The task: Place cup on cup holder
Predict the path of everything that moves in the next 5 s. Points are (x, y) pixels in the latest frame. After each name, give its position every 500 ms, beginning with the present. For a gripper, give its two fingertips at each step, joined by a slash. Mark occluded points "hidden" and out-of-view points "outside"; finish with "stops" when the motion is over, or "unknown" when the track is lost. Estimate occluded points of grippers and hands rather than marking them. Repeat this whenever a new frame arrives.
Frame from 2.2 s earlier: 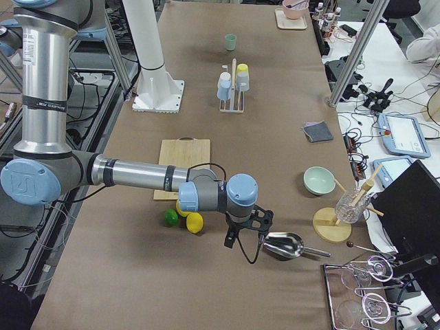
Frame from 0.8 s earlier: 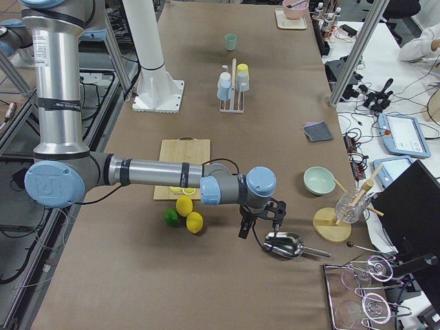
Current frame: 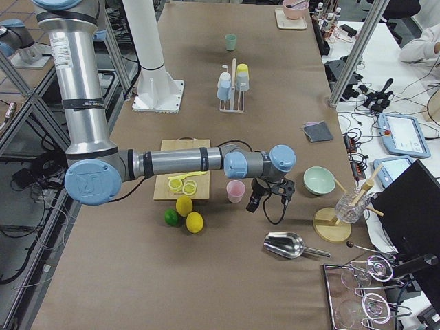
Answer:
robot's left gripper: outside (250, 1)/(251, 7) (257, 7)/(258, 13) (256, 15)/(255, 22) (247, 26)/(245, 33) (241, 30)/(239, 38) (239, 35)/(238, 43) (239, 38)/(239, 46) (238, 40)/(238, 47) (236, 41)/(236, 48) (234, 42)/(235, 49)
robot's right gripper: (255, 190)/(249, 209) (253, 181)/(248, 199) (248, 179)/(247, 197) (246, 184)/(246, 203) (248, 184)/(248, 202) (253, 184)/(253, 202) (254, 184)/(253, 202) (250, 184)/(250, 201) (248, 182)/(249, 200) (246, 185)/(247, 202) (243, 187)/(243, 204)

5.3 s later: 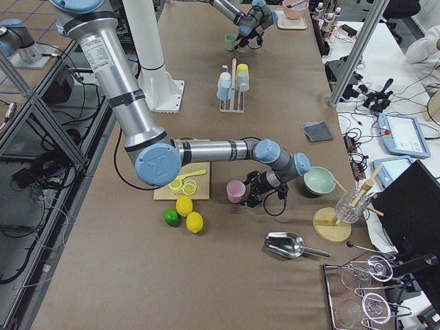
pink cup: (236, 191) (235, 191) (234, 191) (233, 190) (232, 190) (235, 190) (242, 188) (250, 177) (259, 165) (264, 152) (269, 138)
green cup: (230, 42) (230, 42) (230, 42) (230, 42) (230, 41) (231, 36) (234, 28) (243, 22) (253, 16) (263, 17) (272, 19)
robot's left gripper: (233, 43)/(234, 50) (232, 44)/(233, 50) (232, 43)/(232, 50) (231, 43)/(232, 50) (230, 44)/(231, 48) (232, 38)/(232, 43) (234, 31)/(233, 36) (242, 23)/(239, 27) (258, 17)/(253, 23) (271, 15)/(266, 21) (277, 18)/(272, 23)
robot's right gripper: (241, 187)/(241, 204) (238, 187)/(238, 205) (235, 187)/(235, 205) (232, 187)/(232, 204) (230, 190)/(230, 203) (233, 191)/(233, 204) (242, 188)/(242, 202) (253, 172)/(255, 186) (261, 159)/(261, 173) (269, 142)/(267, 156) (276, 128)/(273, 142)

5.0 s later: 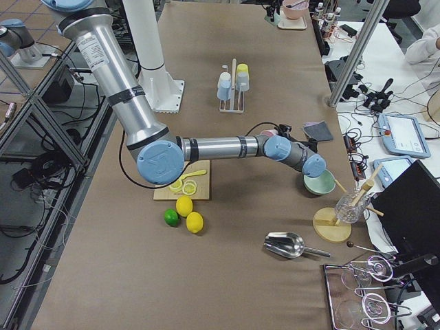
pink cup: (269, 138) (266, 136) (263, 128) (260, 120) (257, 113) (255, 105) (253, 98) (255, 93) (256, 87) (251, 82) (245, 76)
green cup: (272, 19) (273, 25) (269, 29) (264, 31) (262, 32) stops
robot's left gripper: (277, 17)/(272, 23) (278, 25)/(273, 29) (272, 27)/(267, 30) (268, 31)/(263, 35) (265, 32)/(261, 36) stops
robot's right gripper: (276, 129)/(273, 142) (274, 124)/(273, 136) (269, 117)/(271, 127) (262, 110)/(265, 118) (258, 99)/(264, 106) (253, 95)/(261, 100) (250, 89)/(259, 91) (254, 85)/(264, 86) (251, 81)/(262, 80) (247, 74)/(257, 73) (238, 70)/(248, 68)

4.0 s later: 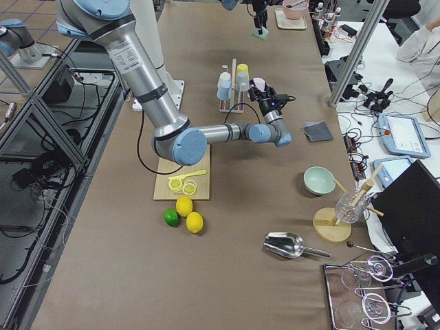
pink cup: (256, 87) (251, 81) (245, 76) (242, 73) (241, 73) (241, 74) (241, 82) (241, 89) stops
green cup: (260, 33) (260, 33) (260, 33) (260, 33) (260, 33) (260, 33) (260, 33) (260, 32) (261, 28) (262, 23) (254, 26)
robot's left gripper: (264, 32)/(260, 36) (264, 32)/(260, 36) (264, 32)/(260, 36) (264, 32)/(260, 36) (264, 32)/(260, 36) (264, 33)/(261, 36) (264, 33)/(261, 37) (265, 31)/(261, 35) (267, 27)/(261, 30) (268, 22)/(262, 23) (264, 25)/(256, 26)
robot's right gripper: (251, 80)/(262, 80) (246, 74)/(257, 73) (238, 70)/(248, 68) (235, 69)/(245, 66) (234, 69)/(244, 66) (235, 70)/(245, 67) (238, 72)/(252, 69) (244, 77)/(258, 75) (242, 85)/(257, 85) (242, 89)/(254, 93) (264, 96)/(264, 109)

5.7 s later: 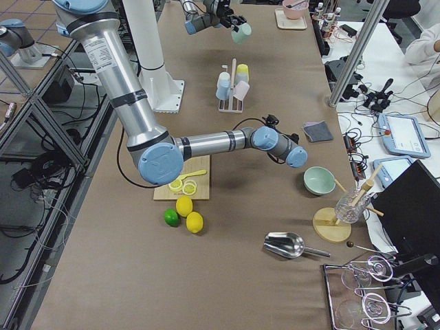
green cup: (241, 33) (231, 37) (230, 42) (230, 48) (230, 51) (228, 54) (227, 58) (225, 60) (225, 60) (225, 64) (224, 68)
robot's left gripper: (247, 30)/(238, 32) (236, 34)/(227, 36) (235, 39)/(226, 42) (235, 44)/(227, 48) (235, 48)/(227, 52) (233, 52)/(225, 57) (233, 55)/(225, 59) stops
robot's right gripper: (263, 119)/(256, 136) (253, 128)/(247, 145) (246, 141)/(242, 159) (240, 154)/(240, 173) (227, 165)/(231, 185) (216, 181)/(221, 201) (212, 197)/(217, 217) (221, 209)/(222, 231) (226, 211)/(224, 232) (235, 203)/(232, 224) (242, 198)/(239, 219)

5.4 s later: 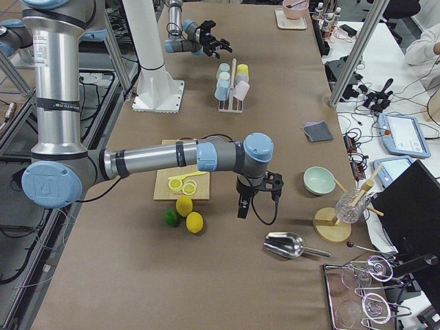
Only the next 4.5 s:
robot's left gripper: (232, 53)/(220, 59) (234, 48)/(223, 54) (248, 39)/(237, 46) (269, 34)/(259, 45) (279, 37)/(271, 48) (273, 31)/(267, 41) (263, 16)/(261, 25) (252, 2)/(253, 8) outside/(247, 1) outside/(246, 1)

